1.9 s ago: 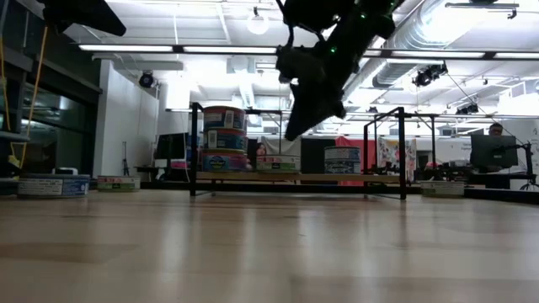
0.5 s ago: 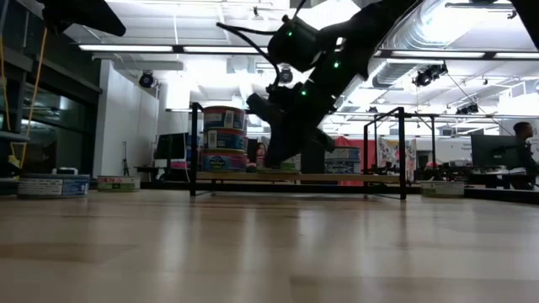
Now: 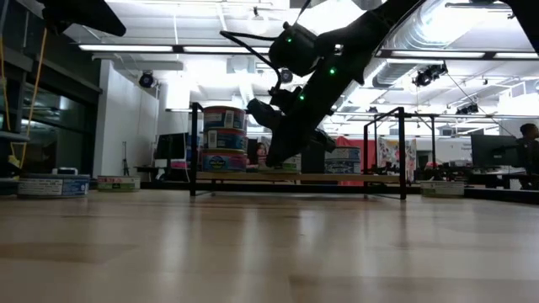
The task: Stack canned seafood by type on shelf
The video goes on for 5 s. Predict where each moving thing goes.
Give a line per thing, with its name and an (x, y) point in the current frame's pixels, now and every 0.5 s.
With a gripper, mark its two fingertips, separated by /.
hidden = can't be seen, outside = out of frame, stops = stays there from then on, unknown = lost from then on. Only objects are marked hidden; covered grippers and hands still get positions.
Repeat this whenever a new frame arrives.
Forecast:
green-label seafood can: hidden hidden hidden hidden hidden hidden hidden (229, 193) (234, 193) (241, 193) (251, 193)
robot's left gripper: (121, 19)/(121, 19) (115, 21)/(115, 21) outside outside outside outside (116, 156)/(116, 156) (196, 96)/(196, 96) (208, 139)/(208, 139) (215, 170)/(215, 170) (218, 170)/(218, 170)
robot's right gripper: (267, 166)/(267, 166) (258, 156)/(258, 156) (287, 122)/(287, 122) (359, 134)/(359, 134) (404, 163)/(404, 163) (468, 134)/(468, 134) (487, 70)/(487, 70) (364, 62)/(364, 62) (286, 175)/(286, 175) (281, 204)/(281, 204) (280, 203)/(280, 203)

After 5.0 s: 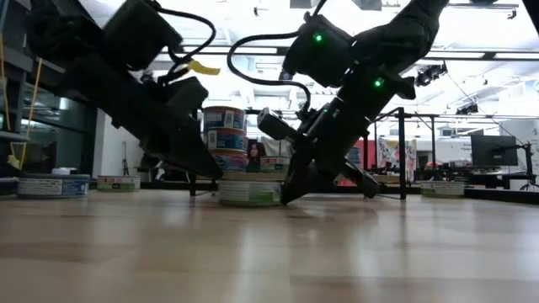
green-label seafood can: (251, 193) (236, 196) (231, 198) (218, 181) (185, 168) (160, 167) (158, 167) (171, 167) (168, 168) (153, 168) (122, 167)
robot's left gripper: (218, 170)/(218, 170) (198, 163)/(198, 163) (196, 159)/(196, 159) (196, 173)/(196, 173) (184, 190)/(184, 190) (121, 174)/(121, 174) (69, 104)/(69, 104) (47, 86)/(47, 86) (62, 97)/(62, 97) (61, 107)/(61, 107) (61, 108)/(61, 108)
robot's right gripper: (280, 203)/(280, 203) (282, 210)/(282, 210) (283, 201)/(283, 201) (259, 180)/(259, 180) (219, 124)/(219, 124) (200, 31)/(200, 31) (170, 17)/(169, 53) (181, 128)/(166, 134) (174, 91)/(173, 92) (194, 18)/(194, 18) (141, 33)/(167, 62)

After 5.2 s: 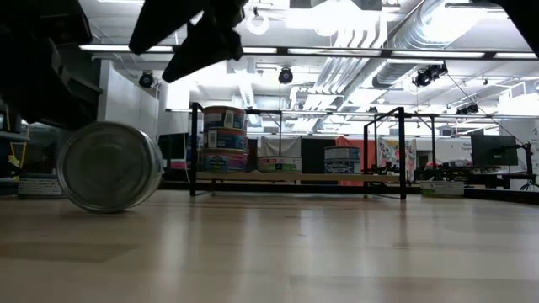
green-label seafood can: (109, 167) (123, 167) (127, 167) (108, 165) (236, 121) (291, 90) (318, 64) (344, 122) (293, 94) (283, 115) (281, 132)
robot's left gripper: (80, 108)/(80, 108) (97, 112)/(97, 112) (111, 117)/(111, 117) (110, 118)/(110, 118) (71, 104)/(71, 104) (53, 56)/(53, 56) outside outside (114, 68)/(114, 68) (160, 77)/(160, 77) (155, 87)/(155, 87)
robot's right gripper: (136, 48)/(167, 77) (132, 105)/(156, 123) (129, 142)/(151, 153) (118, 141)/(129, 146) (211, 87)/(214, 96) (338, 57)/(334, 65) (322, 33)/(323, 46) (341, 93)/(341, 101) (306, 83)/(308, 90) (292, 112)/(290, 106) (289, 136)/(286, 128)

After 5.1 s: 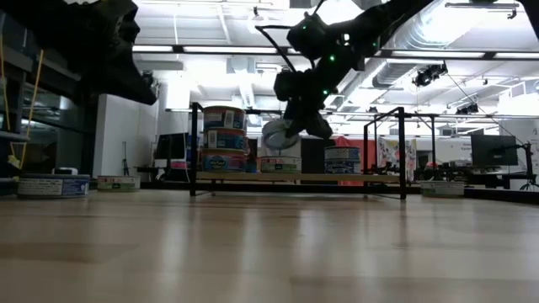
green-label seafood can: (280, 135) (278, 143) (276, 151) stops
blue-label seafood can: (54, 186) (54, 186) (54, 186) (54, 186) (54, 186) (54, 186) (54, 186) (152, 191) (252, 198) (259, 200) (263, 200)
robot's left gripper: (153, 90)/(153, 90) (151, 92)/(151, 92) (150, 93)/(150, 93) (148, 92)/(148, 92) (96, 74)/(96, 74) (73, 135)/(73, 135) (55, 165)/(55, 165) (144, 175)/(144, 175) (276, 137)/(276, 137) (242, 114)/(242, 114) (232, 149)/(232, 149)
robot's right gripper: (286, 135)/(283, 128) (282, 148)/(279, 139) (275, 141)/(274, 132) (278, 128)/(278, 122) (308, 126)/(307, 128) (337, 126)/(337, 126) (354, 117)/(354, 118) (401, 110)/(401, 110) (408, 31)/(408, 31) (386, 185)/(386, 185) (333, 209)/(333, 209)

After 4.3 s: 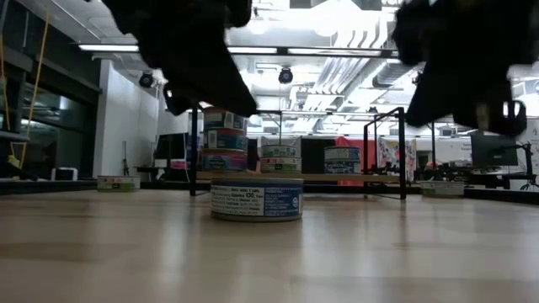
blue-label seafood can: (257, 199) (262, 200) (266, 200) (269, 182) (290, 172) (339, 173) (335, 172) (311, 169) (295, 155) (356, 94) (343, 109)
robot's left gripper: (258, 87)/(258, 87) (238, 132)/(238, 132) (234, 173)/(234, 173) (228, 176)/(228, 176) (221, 181)/(220, 181) (167, 134)/(167, 134) (135, 147)/(135, 147) (135, 142)/(135, 142) (133, 105)/(133, 105) (143, 85)/(143, 85) (171, 63)/(171, 63)
robot's right gripper: (409, 121)/(409, 121) (347, 215)/(347, 215) (322, 206)/(322, 206) (276, 150)/(276, 150) (243, 93)/(243, 93) (302, 52)/(302, 54) (369, 61)/(372, 90) (301, 142)/(324, 150) (299, 161)/(307, 165) (361, 62)/(366, 64) (347, 108)/(349, 101)

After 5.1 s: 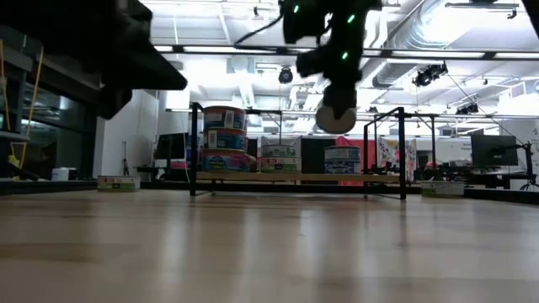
blue-label seafood can: (336, 116) (337, 126) (339, 136) (340, 136) stops
robot's left gripper: (181, 68)/(181, 68) (204, 80)/(204, 80) (208, 80)/(208, 80) (205, 80)/(205, 80) (204, 79)/(204, 79) (204, 79)/(204, 79) (203, 79)/(203, 79) (201, 85)/(201, 85) (200, 85)/(200, 85) (200, 81)/(200, 81) (159, 36)/(159, 36)
robot's right gripper: (339, 114)/(339, 108) (338, 126)/(338, 120) (338, 135)/(338, 128) (339, 140)/(339, 132) (342, 145)/(343, 134) (338, 137)/(339, 125) (316, 107)/(322, 109) (330, 133)/(330, 133) (331, 134)/(331, 134) (331, 133)/(331, 133) (320, 100)/(320, 100)

